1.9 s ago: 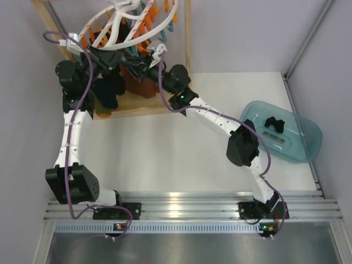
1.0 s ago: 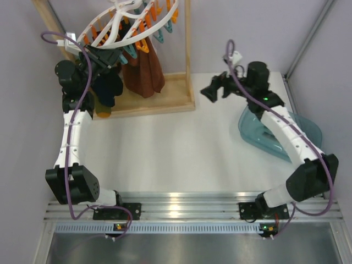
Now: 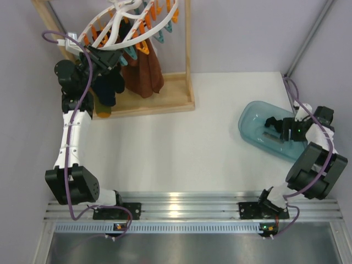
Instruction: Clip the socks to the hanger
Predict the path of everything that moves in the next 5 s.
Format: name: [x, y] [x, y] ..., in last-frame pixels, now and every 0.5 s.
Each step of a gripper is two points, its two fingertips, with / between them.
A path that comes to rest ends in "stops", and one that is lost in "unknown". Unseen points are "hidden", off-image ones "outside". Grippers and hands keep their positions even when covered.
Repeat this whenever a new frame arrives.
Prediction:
black sock: [275, 124] [275, 124] [275, 124] [274, 124] [271, 124] [274, 125] [271, 128] [277, 141] [269, 123] [261, 122] [261, 122]
robot's right gripper: [280, 137]/[295, 137] [285, 117]/[296, 128] [286, 118]/[295, 125] [278, 119]/[289, 123] [265, 121]/[278, 119] [265, 124]/[273, 119] [277, 113]/[278, 113] [275, 140]/[275, 141] [272, 117]/[272, 120] [278, 104]/[288, 112] [261, 115]/[266, 101]

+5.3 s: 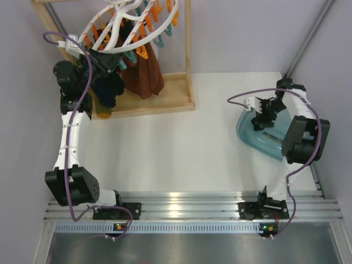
black sock: [261, 122] [260, 124] [231, 97] [188, 84] [143, 87] [134, 81] [131, 81] [129, 80] [128, 78] stops
robot's right gripper: [260, 127]/[259, 114] [257, 131]/[256, 125] [255, 112]/[255, 111] [184, 75]/[184, 74] [140, 86]/[140, 86] [135, 78]/[135, 77] [132, 78]/[132, 77] [129, 76]/[129, 75] [127, 72]/[128, 71] stops

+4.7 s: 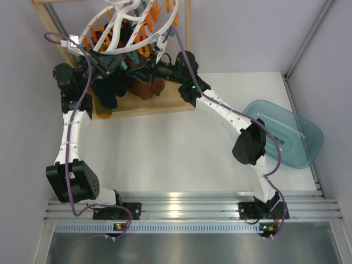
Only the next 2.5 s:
robot's left gripper: [123, 56]/[124, 55] [123, 58]/[125, 56] [114, 60]/[121, 56] [100, 81]/[110, 76] [93, 118]/[110, 115] [94, 132]/[113, 131]
robot's right gripper: [127, 73]/[127, 72] [127, 72]/[127, 72] [127, 72]/[128, 71] [151, 89]/[161, 74] [215, 105]/[231, 92] [234, 130]/[252, 120]

